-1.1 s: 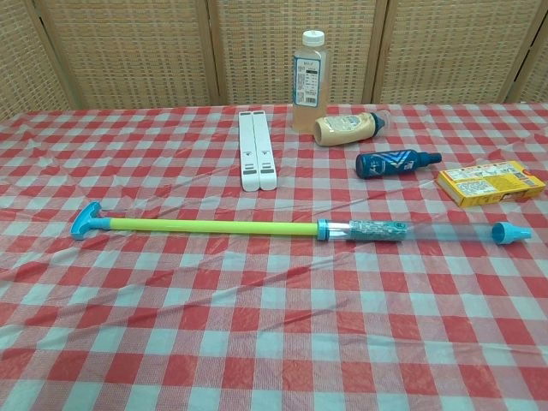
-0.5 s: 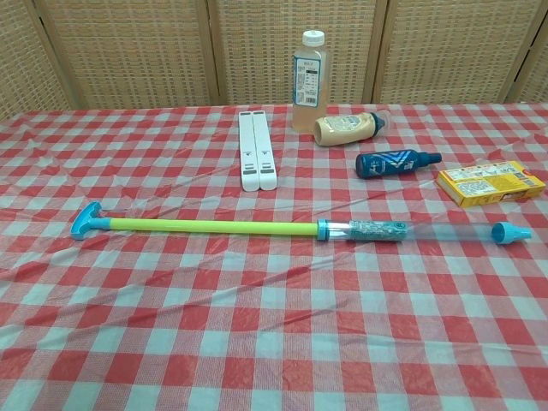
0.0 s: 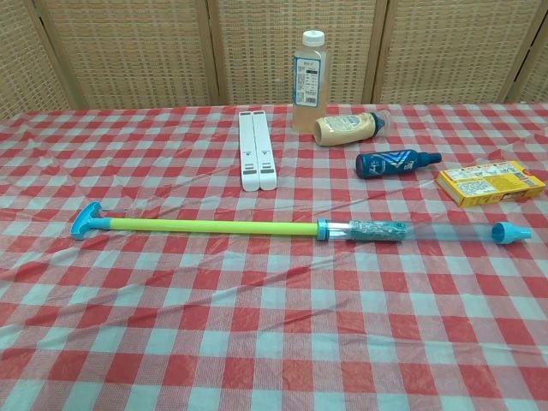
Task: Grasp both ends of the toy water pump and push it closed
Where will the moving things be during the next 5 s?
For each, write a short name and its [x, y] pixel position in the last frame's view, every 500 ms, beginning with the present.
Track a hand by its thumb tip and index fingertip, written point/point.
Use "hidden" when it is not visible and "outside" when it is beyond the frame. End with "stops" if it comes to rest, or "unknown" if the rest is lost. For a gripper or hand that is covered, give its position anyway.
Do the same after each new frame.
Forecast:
green and blue toy water pump: [303, 229] [303, 229] [303, 229] [303, 229] [303, 229] [303, 229] [305, 229] [308, 230] [297, 208] [294, 158] [301, 124]
left robot hand: outside outside [52, 177]/[58, 156] [90, 206]/[99, 187] [102, 220]/[110, 203] [107, 225]/[116, 210] [111, 224]/[118, 211] [114, 221]/[118, 209] [101, 181]/[103, 166] [94, 129]/[93, 110] [94, 101]/[91, 80]

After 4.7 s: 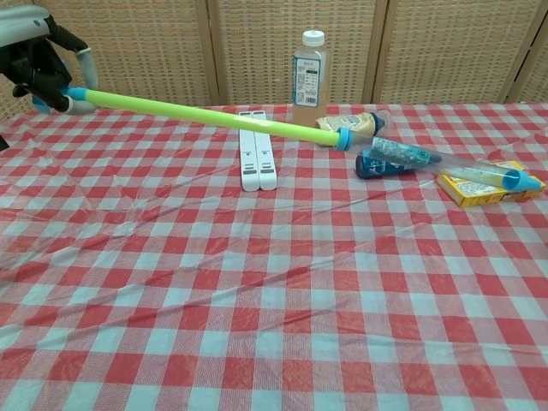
green and blue toy water pump: [296, 133] [305, 118] [311, 107] [308, 106] [305, 105] [304, 109] [304, 113] [309, 117] [312, 130] [305, 135] [301, 138]
left robot hand: [95, 108]/[93, 87] [94, 96]/[90, 74] [92, 88]/[88, 65] [85, 88]/[82, 66] [80, 88]/[77, 66] [81, 92]/[78, 70] [89, 98]/[87, 76] [121, 113]/[118, 92] [152, 132]/[150, 111] [163, 139]/[161, 119] [172, 140]/[169, 121]
right robot hand: outside outside outside outside outside outside outside [522, 149]/[524, 119] [489, 155]/[490, 125] [464, 158]/[463, 128] [450, 162]/[449, 132]

